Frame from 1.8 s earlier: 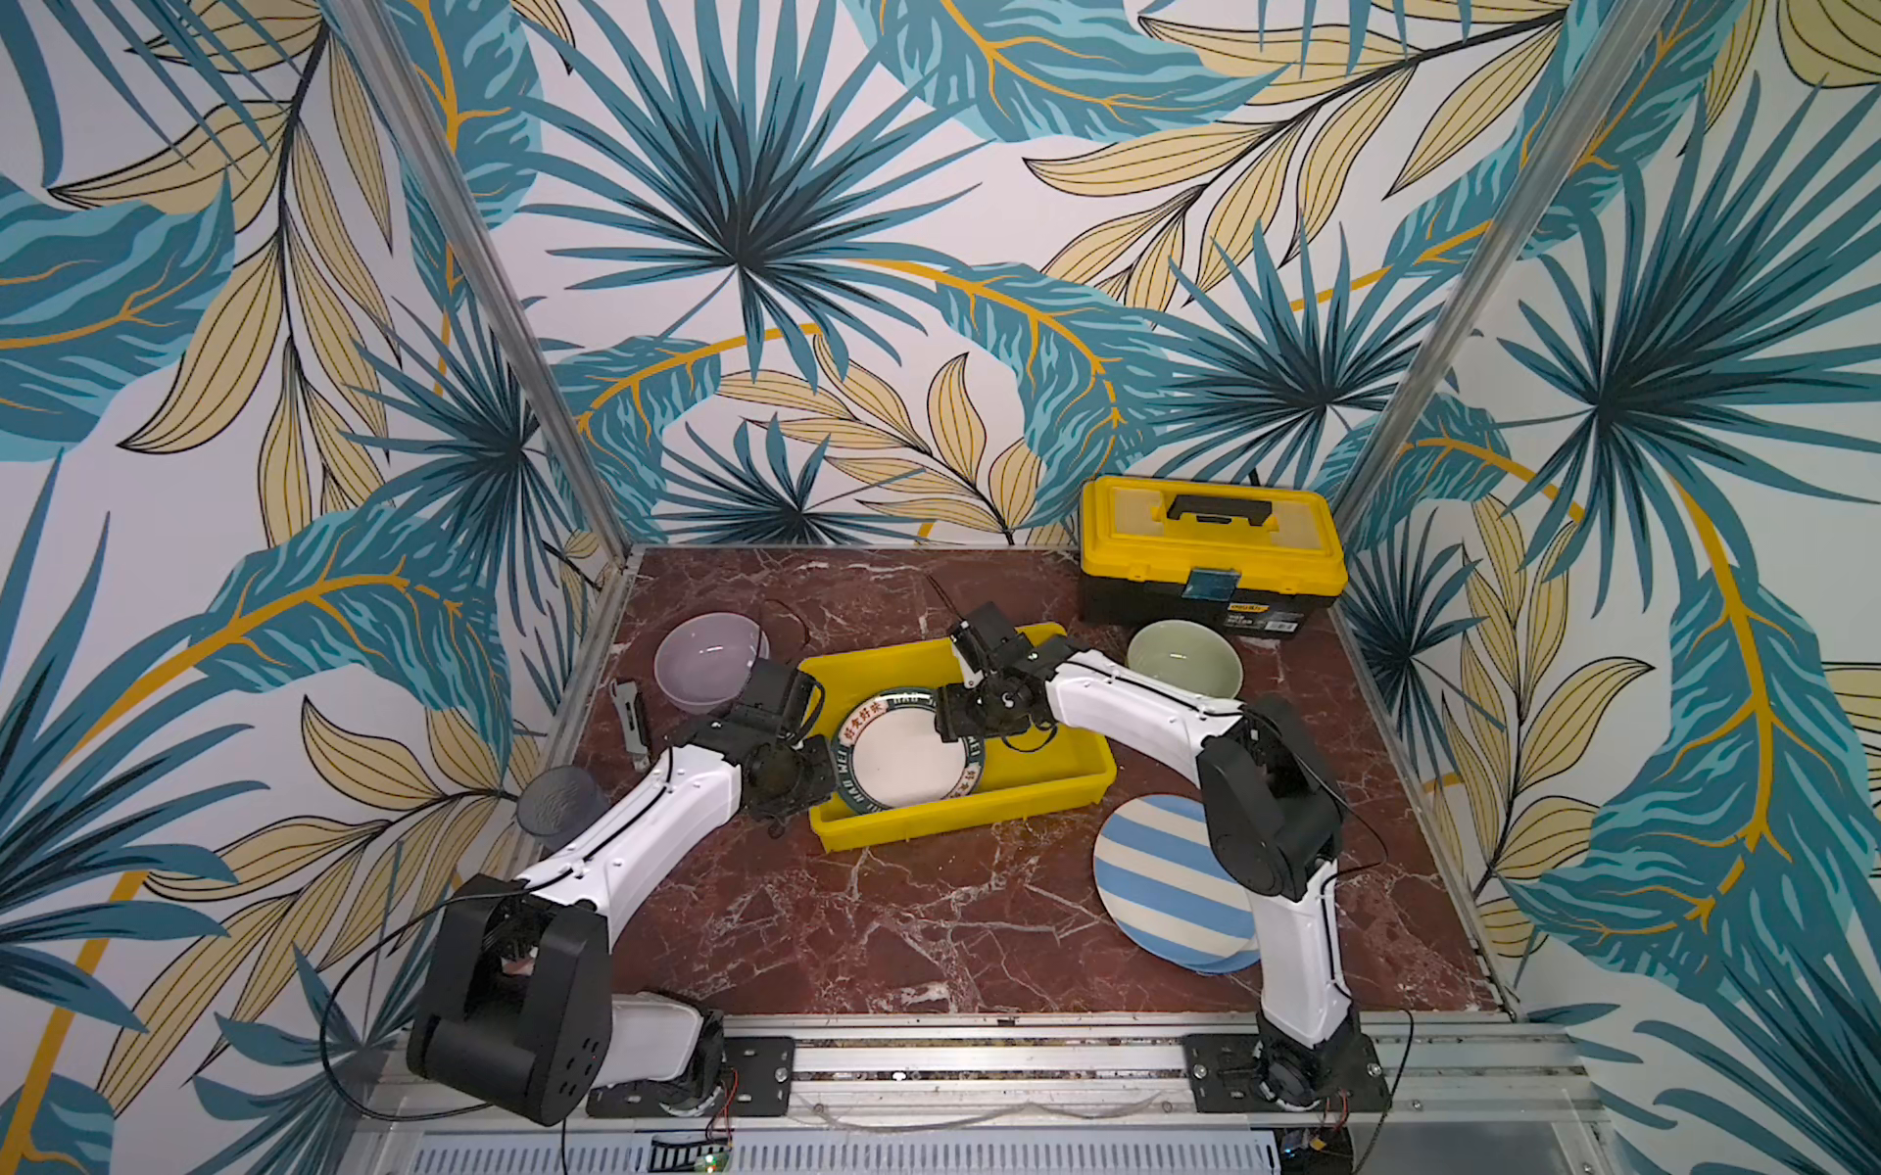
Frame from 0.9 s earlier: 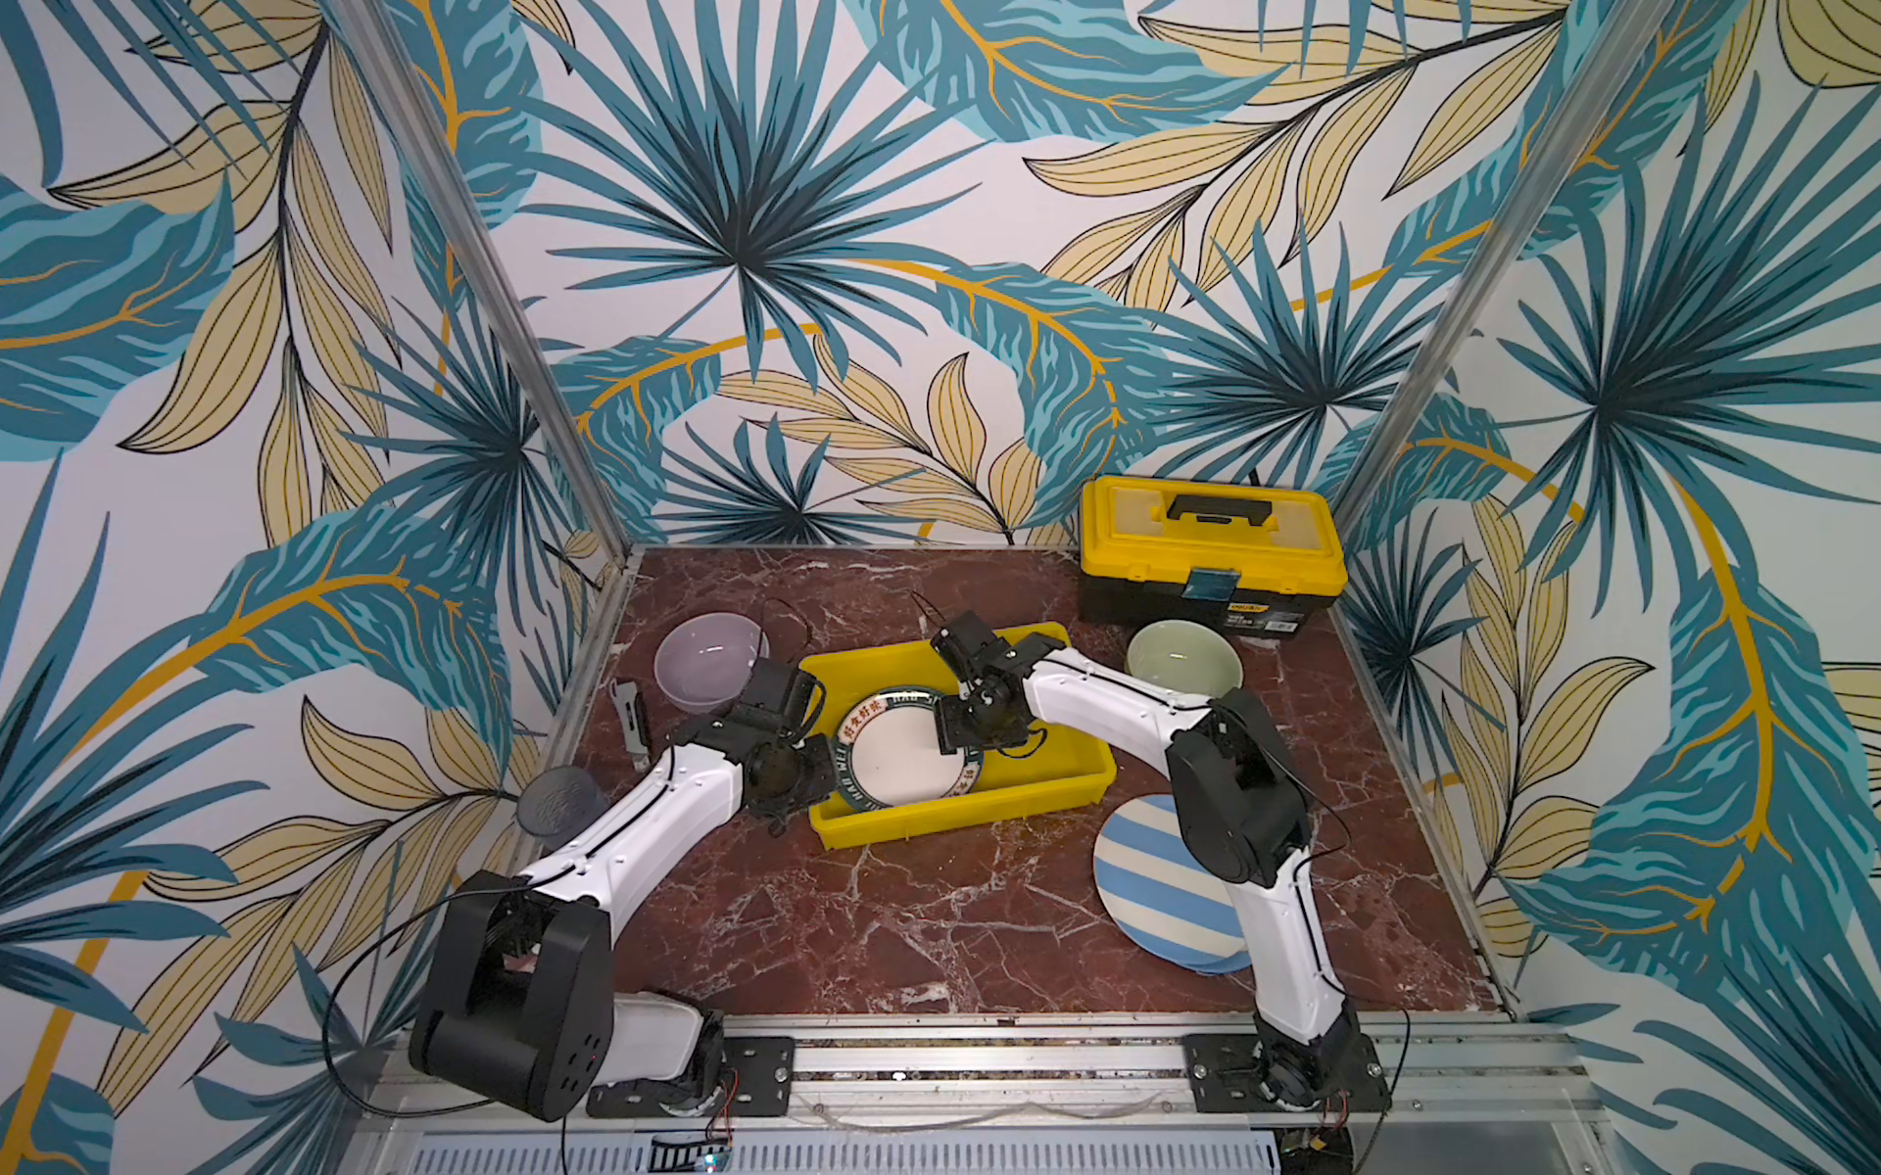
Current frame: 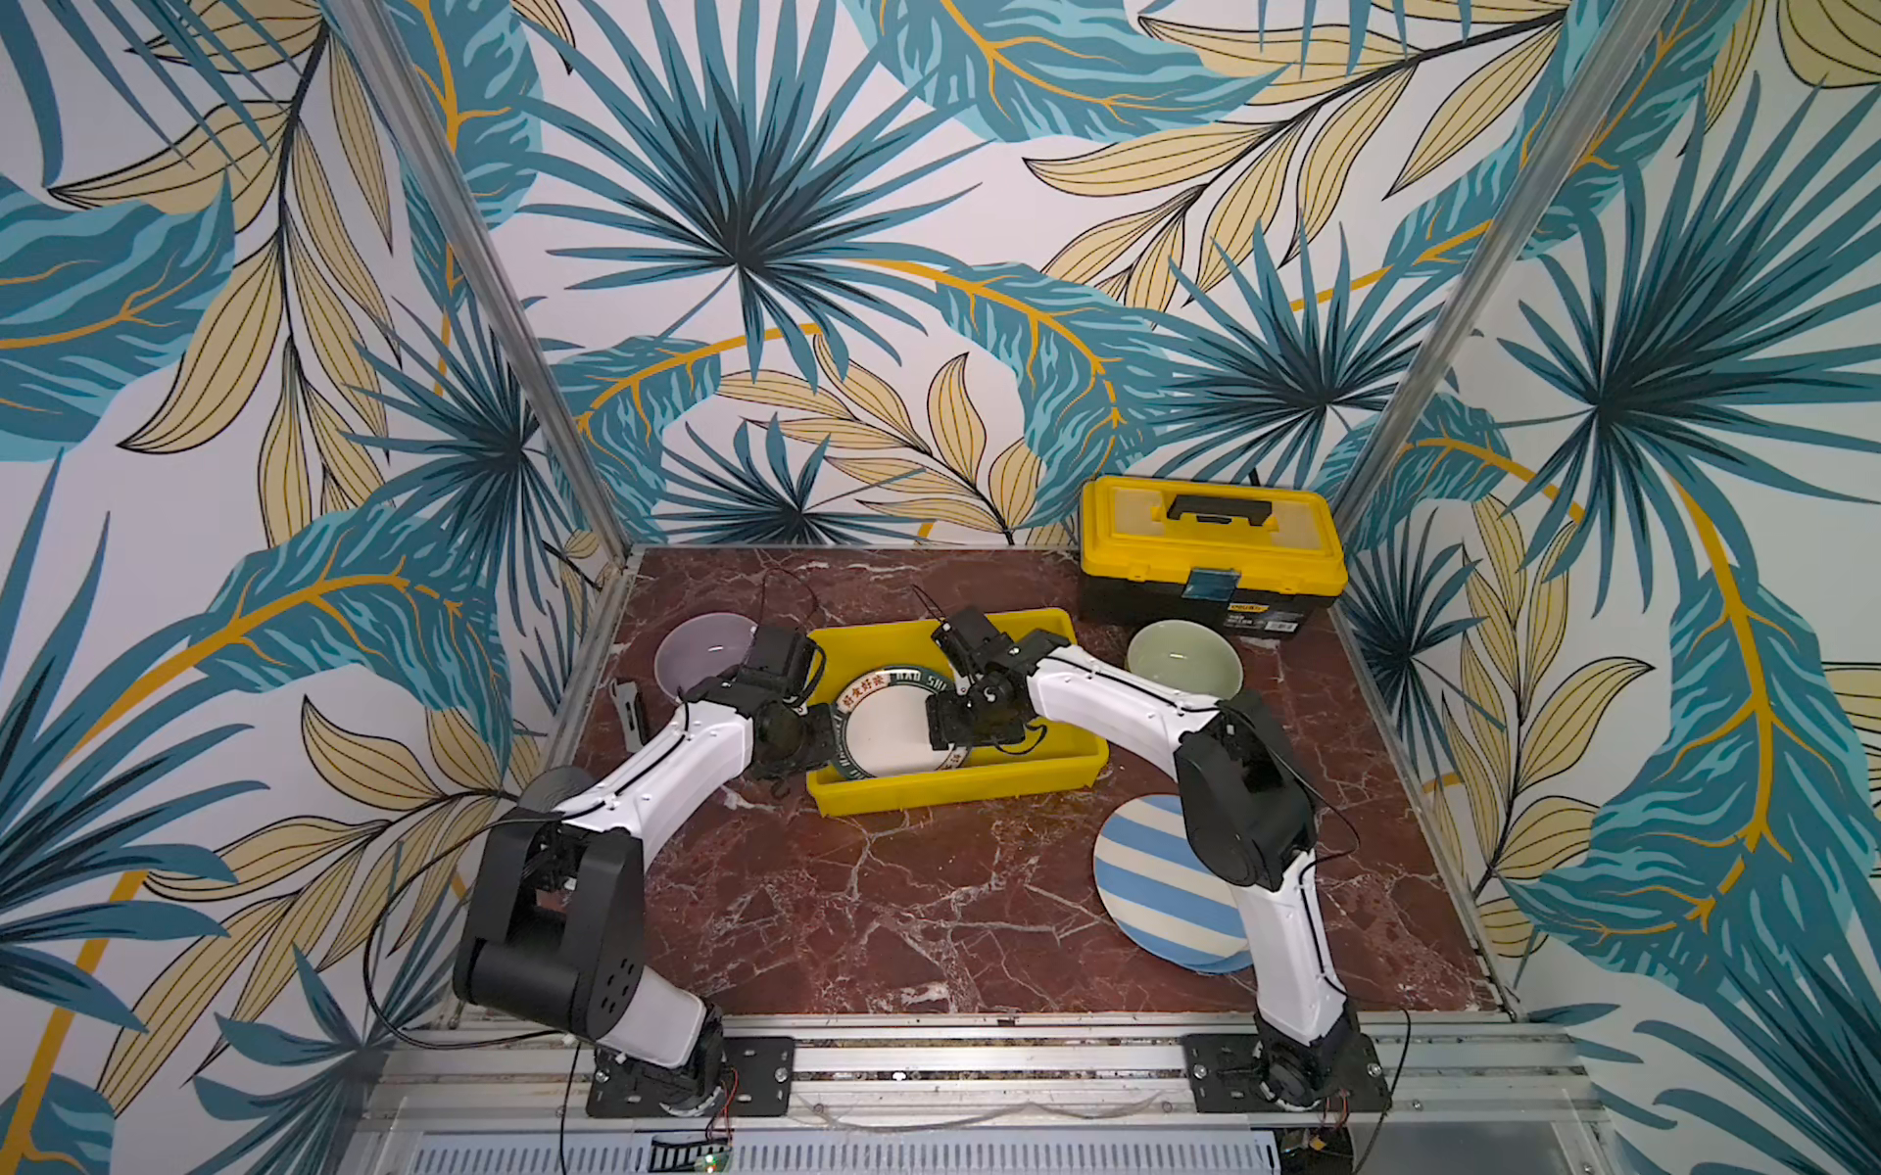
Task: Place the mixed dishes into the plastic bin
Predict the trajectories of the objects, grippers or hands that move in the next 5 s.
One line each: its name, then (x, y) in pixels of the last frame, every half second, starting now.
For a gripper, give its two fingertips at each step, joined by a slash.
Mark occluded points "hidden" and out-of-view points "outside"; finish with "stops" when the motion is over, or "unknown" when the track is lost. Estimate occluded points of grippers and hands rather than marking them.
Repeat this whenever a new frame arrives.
robot's left gripper: (812, 755)/(822, 753) (783, 745)/(832, 732) (862, 751)/(917, 753) (988, 825)/(1038, 836) (1034, 847)/(1078, 858) (1058, 854)/(1096, 863) (1091, 856)/(1115, 858) (1109, 850)/(1117, 850) (1117, 844)/(1118, 844) (1112, 841)/(1113, 841) (1104, 834)/(1105, 834)
robot's right gripper: (933, 737)/(982, 733) (1056, 707)/(1108, 708) (1201, 840)/(1249, 859) (1244, 848)/(1296, 886) (1228, 847)/(1273, 880) (1217, 845)/(1259, 874) (1211, 847)/(1254, 875) (1219, 844)/(1258, 870) (1219, 847)/(1266, 875) (1223, 840)/(1272, 869) (1213, 852)/(1253, 877)

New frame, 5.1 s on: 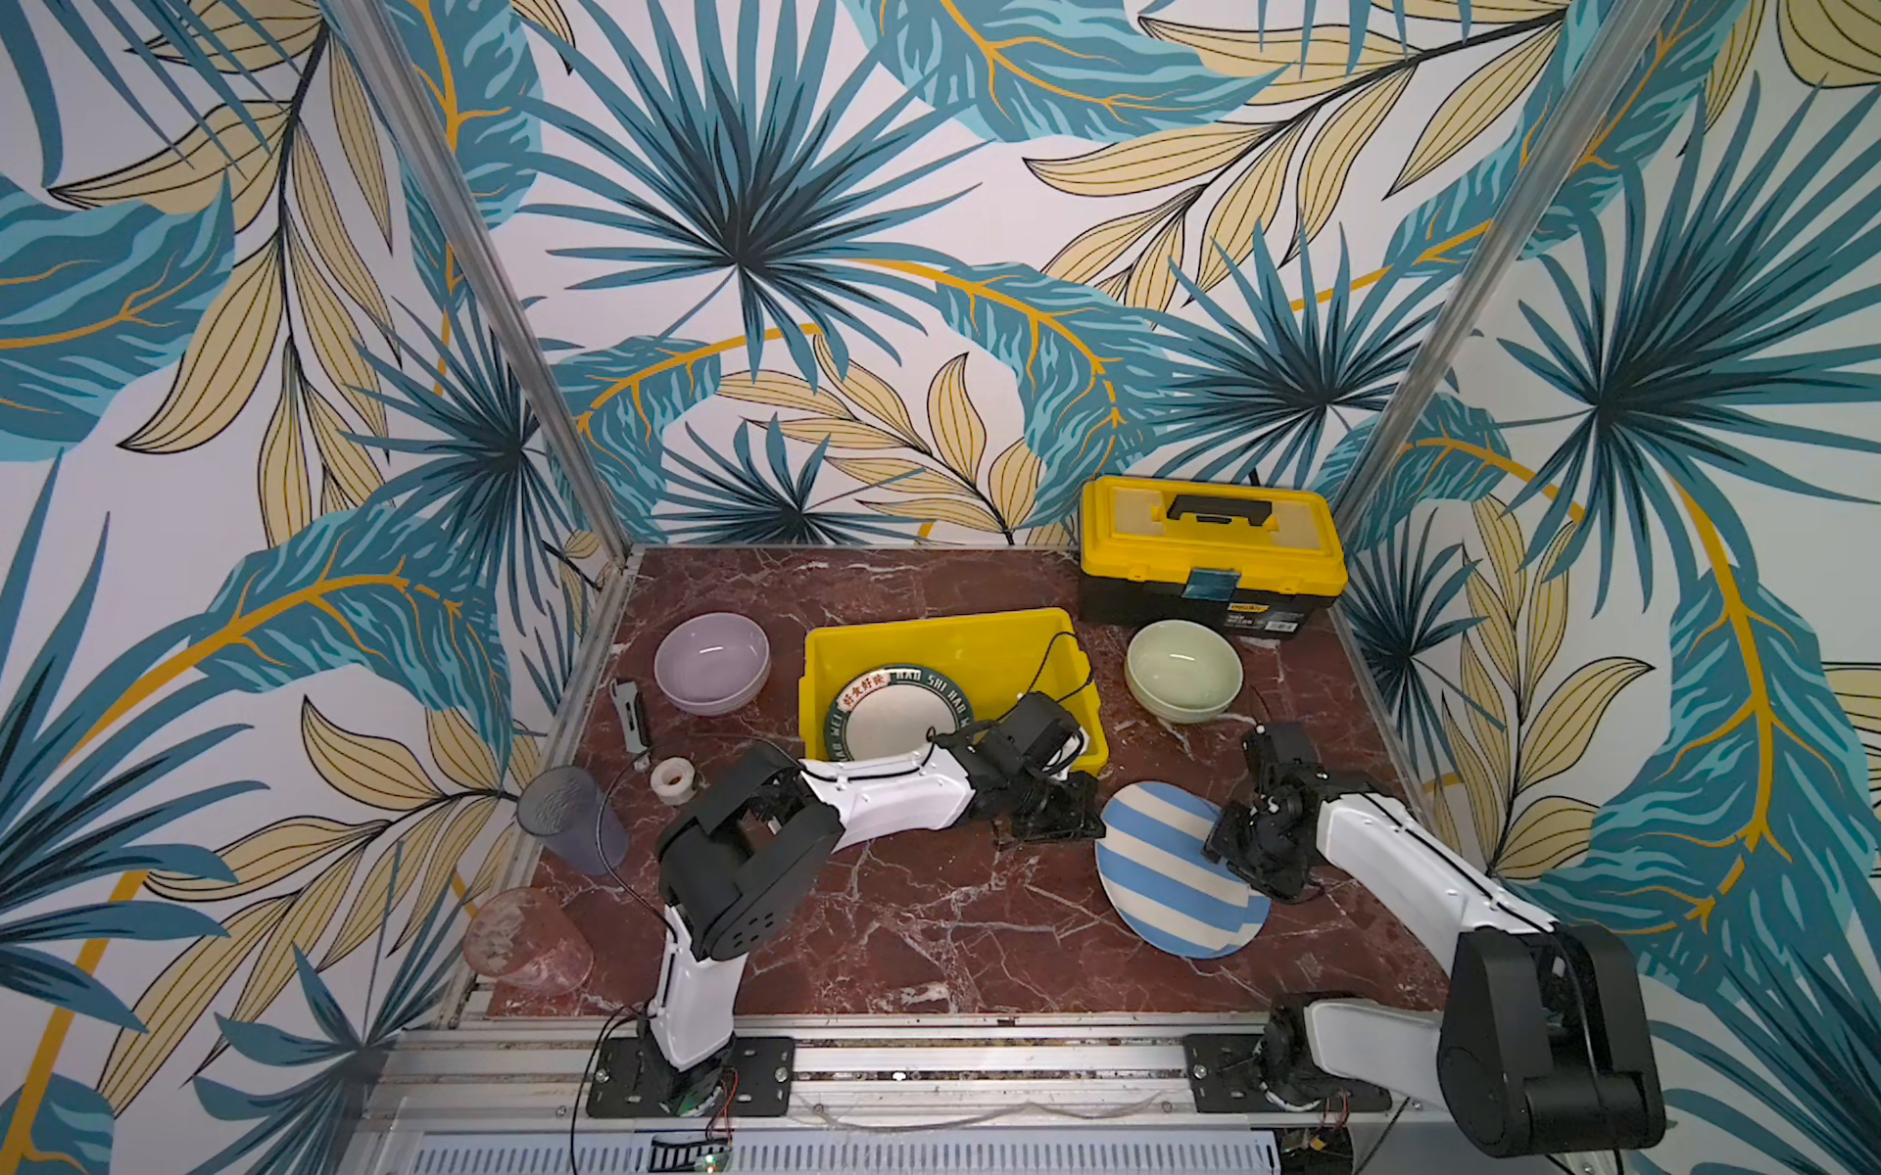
blue and white striped plate: (1181, 867) (1176, 864) (1181, 862) (1184, 861) (1185, 853) (1205, 802) (1090, 693) (1082, 693) (1072, 691) (1063, 688) (1060, 680)
robot's left gripper: (1104, 834)/(1105, 833) (1090, 837)/(1108, 835) (1107, 831)/(1124, 826) (1124, 831)/(1132, 828) (1119, 834)/(1121, 833) (1127, 770)/(1129, 769) (1016, 678)/(1018, 677) (1004, 677)/(1005, 676) (990, 675)/(991, 675) (976, 682)/(986, 673) (901, 689)/(933, 670)
robot's right gripper: (1211, 857)/(1251, 882) (1205, 851)/(1239, 874) (1207, 848)/(1238, 870) (1205, 840)/(1236, 863) (1217, 813)/(1258, 840) (1251, 745)/(1302, 772) (1163, 705)/(1194, 725) (1121, 674)/(1130, 684) (1117, 675)/(1121, 680) stops

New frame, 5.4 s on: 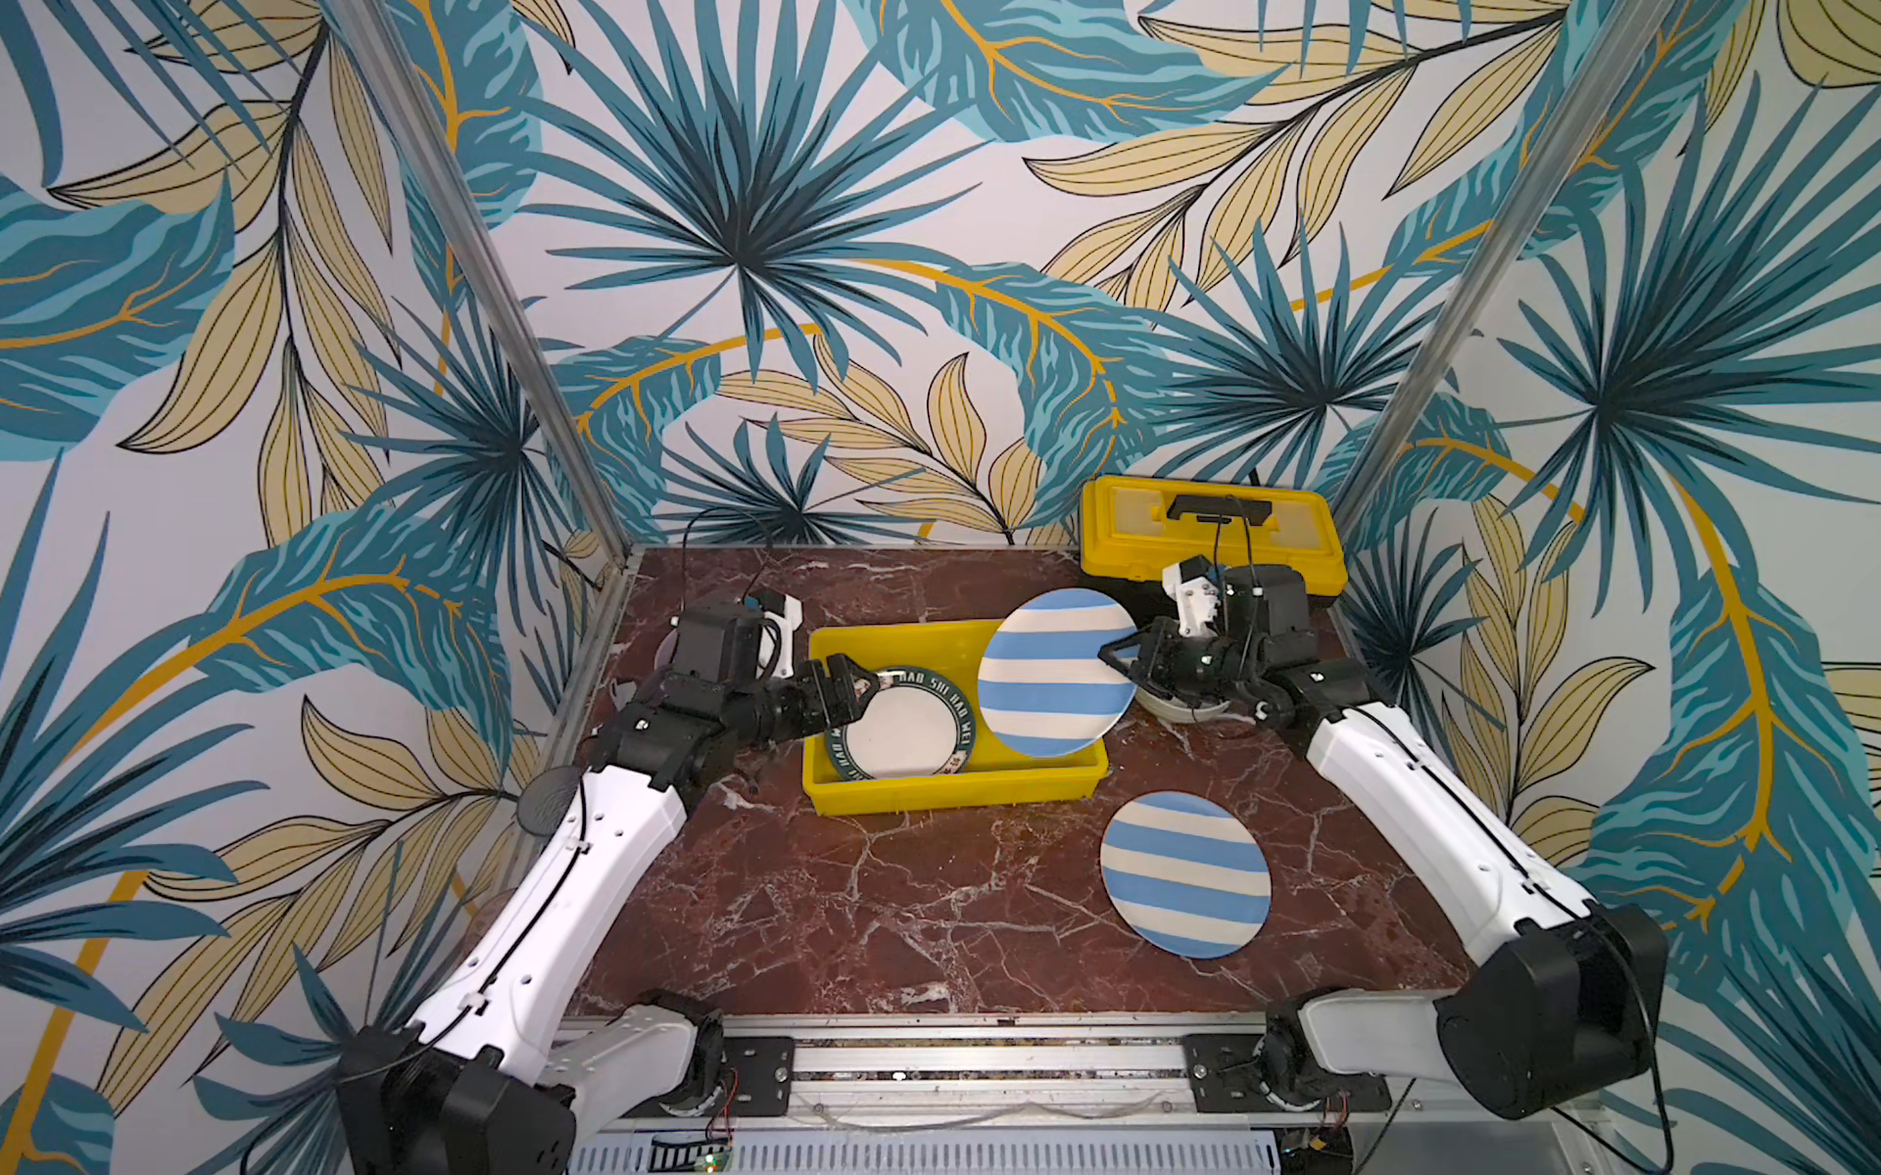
blue and white striped plate: (1058, 673) (991, 667) (946, 686) (902, 705) (915, 715) (915, 721) stops
robot's left gripper: (821, 700)/(875, 682) (774, 715)/(840, 695) (767, 725)/(835, 707) (767, 725)/(834, 707) (766, 725)/(833, 707) (769, 730)/(836, 712) (770, 731)/(837, 713) (771, 734)/(838, 716) (774, 735)/(840, 717) (806, 739)/(862, 728) (896, 764)/(938, 765)
robot's right gripper: (1102, 653)/(1104, 654) (1025, 644)/(1028, 645) (964, 671)/(966, 672) (939, 678)/(941, 679) (939, 690)/(955, 696) (952, 705)/(978, 712) (943, 712)/(974, 717) (929, 719)/(967, 722) (925, 719)/(966, 723) (967, 677)/(1022, 678) (1158, 742)/(1201, 755)

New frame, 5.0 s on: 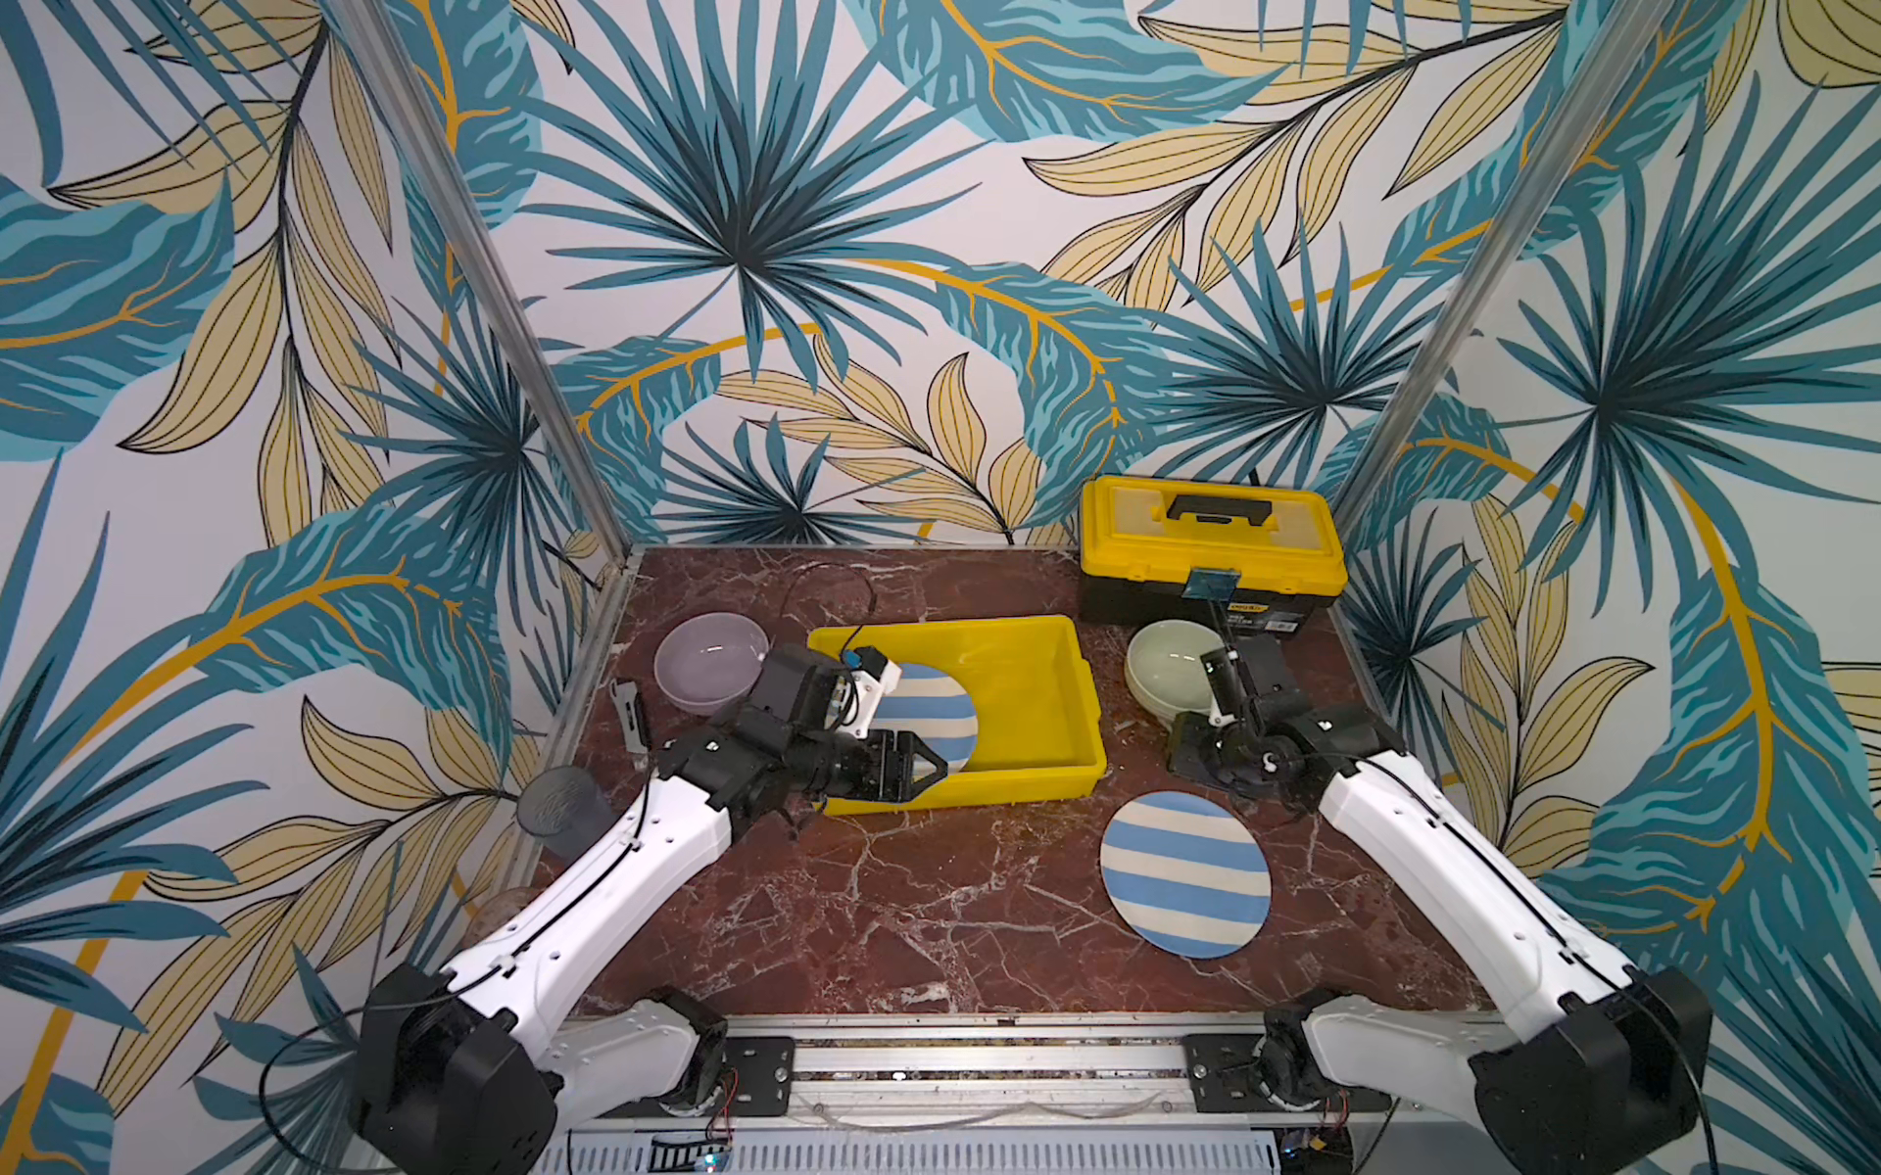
blue and white striped plate: (1184, 875) (1184, 875) (1184, 875) (1175, 848) (1168, 836) (1169, 830) (1174, 824) (1187, 812) (1195, 797) (1182, 746) (1124, 717)
robot's left gripper: (904, 769)/(945, 770) (1009, 811)/(1045, 819) (1064, 853)/(1097, 864) (1067, 873)/(1098, 883) (1092, 853)/(1123, 861) (1096, 842)/(1129, 847) (1105, 839)/(1122, 840) (1152, 837)/(1164, 838) (1149, 827)/(1153, 827) (1130, 769)/(1133, 769) (1049, 721)/(1052, 721)
robot's right gripper: (1166, 752)/(1208, 765) (1246, 843)/(1267, 858) (1257, 853)/(1280, 870) (1242, 856)/(1256, 869) (1233, 845)/(1247, 857) (1233, 842)/(1246, 854) (1233, 841)/(1246, 852) (1231, 839)/(1244, 851) (1228, 832)/(1253, 856) (1244, 736)/(1282, 765) (1216, 668)/(1243, 690)

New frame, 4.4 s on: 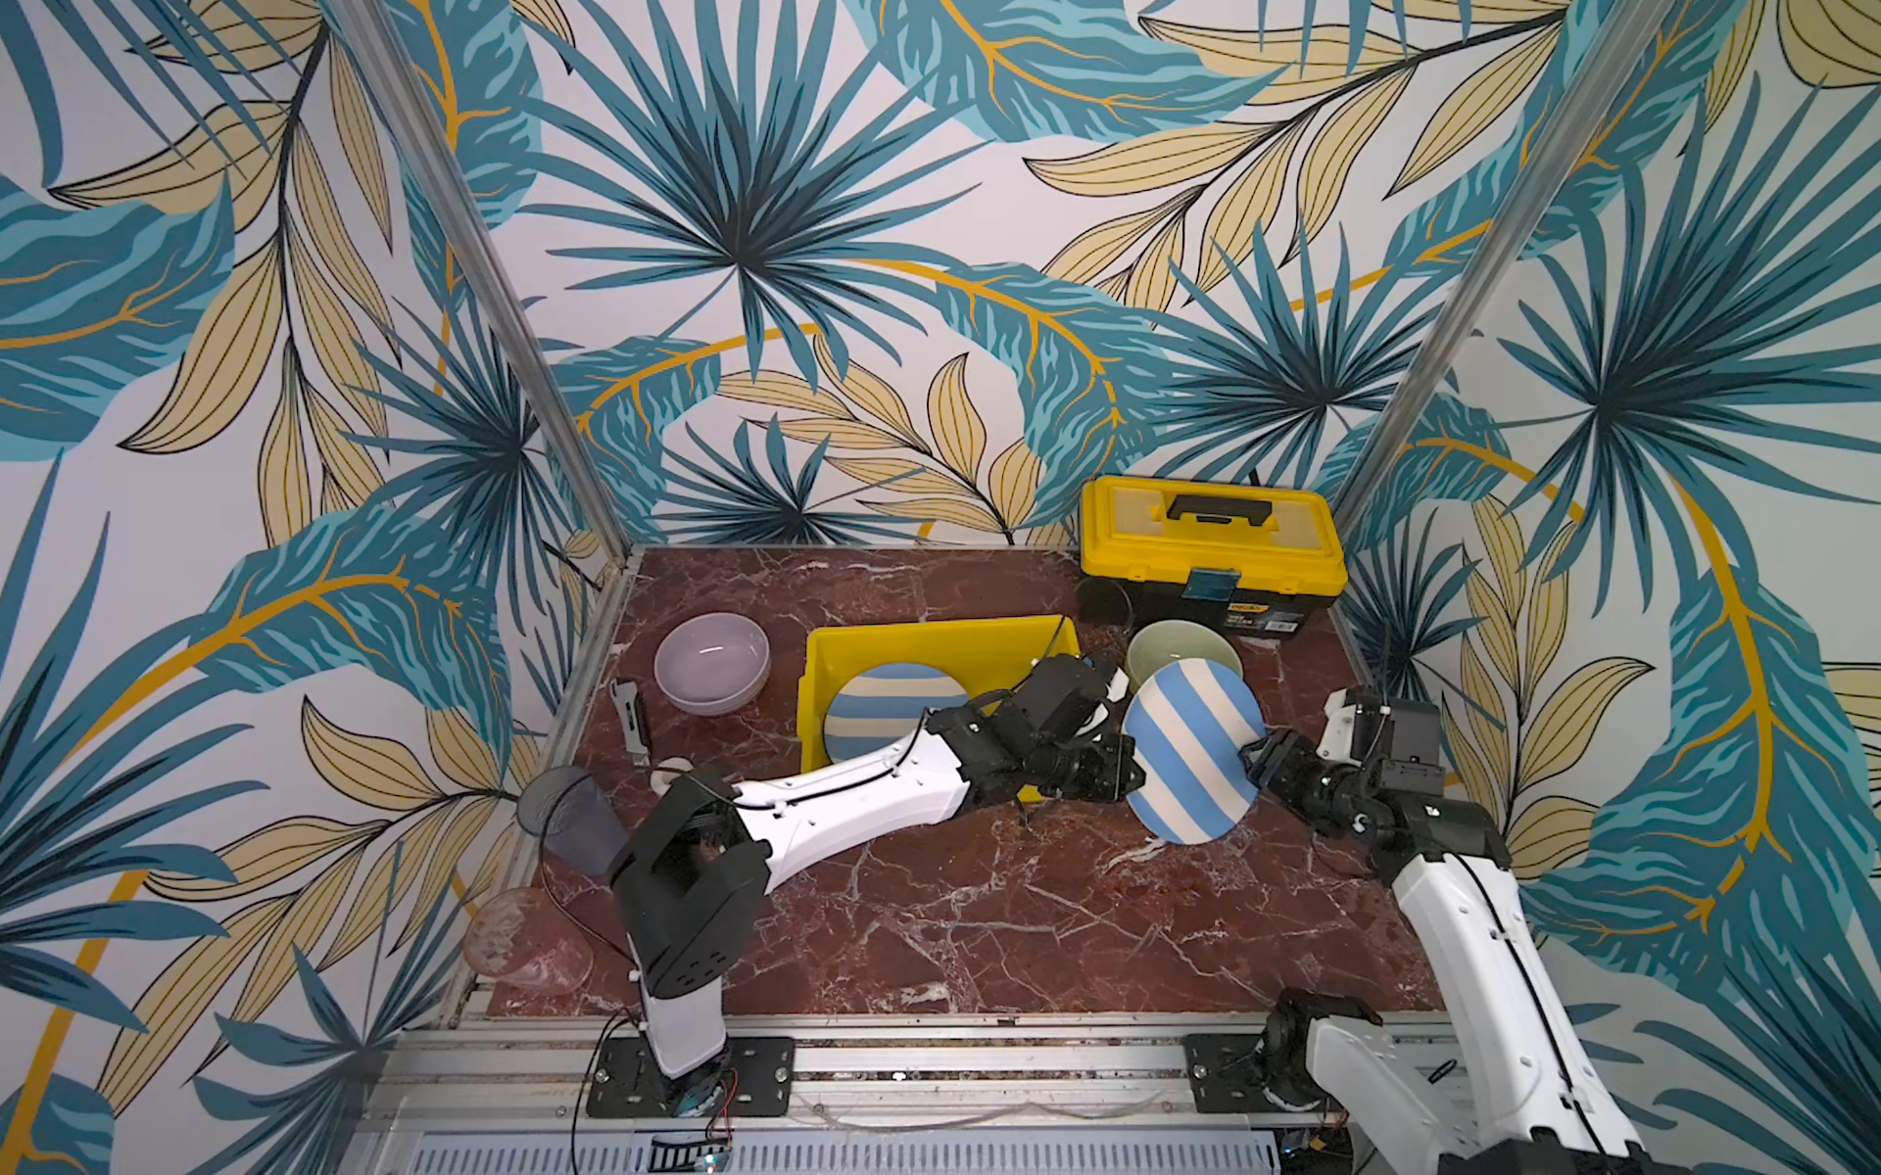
blue and white striped plate: (1193, 752) (1136, 723) (1078, 693) (1020, 664) (999, 658) (986, 660) (995, 661) (983, 684) (943, 700) (911, 704) (902, 707)
robot's left gripper: (1140, 778)/(1143, 778) (1065, 736)/(1068, 736) (995, 709)/(997, 708) (958, 704)/(959, 704) (942, 703)/(943, 702) (916, 705)/(921, 700) (849, 714)/(880, 693) (777, 732)/(833, 705) (765, 740)/(824, 712) stops
robot's right gripper: (1242, 752)/(1279, 781) (1220, 682)/(1250, 705) (1179, 651)/(1197, 663) (1108, 653)/(1124, 657) (1058, 643)/(1066, 646) (1045, 632)/(1046, 633) (1049, 637)/(1050, 638) (1037, 670)/(1039, 671) (982, 673)/(984, 673) (945, 681)/(947, 681) (933, 679)/(936, 681)

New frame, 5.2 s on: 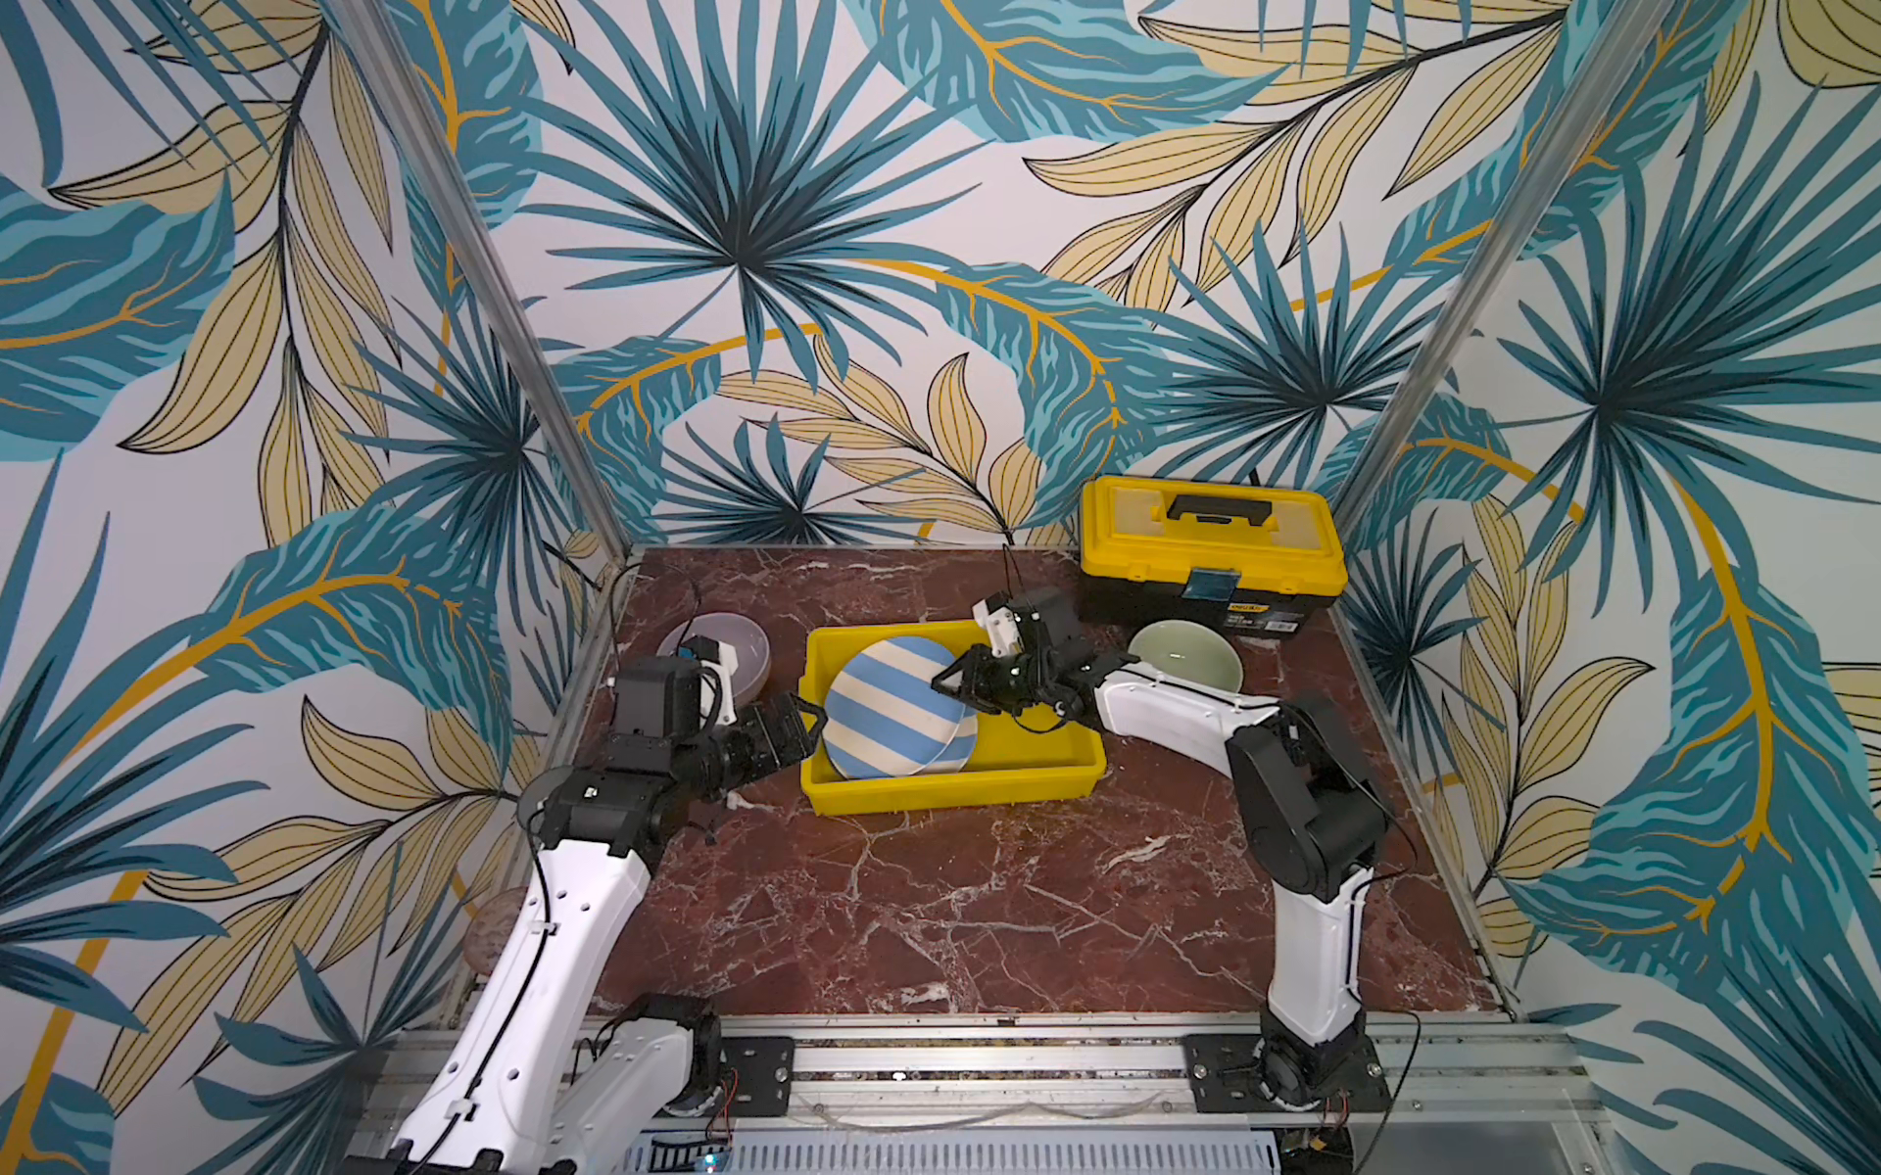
robot's right gripper: (933, 683)/(941, 687) (948, 707)/(964, 713) (956, 712)/(974, 717) (963, 713)/(983, 717) (955, 705)/(981, 709) (950, 712)/(981, 714) (944, 715)/(980, 717) (939, 718)/(974, 720) (951, 711)/(991, 712) (994, 675)/(1037, 673) (1198, 669)/(1229, 680)

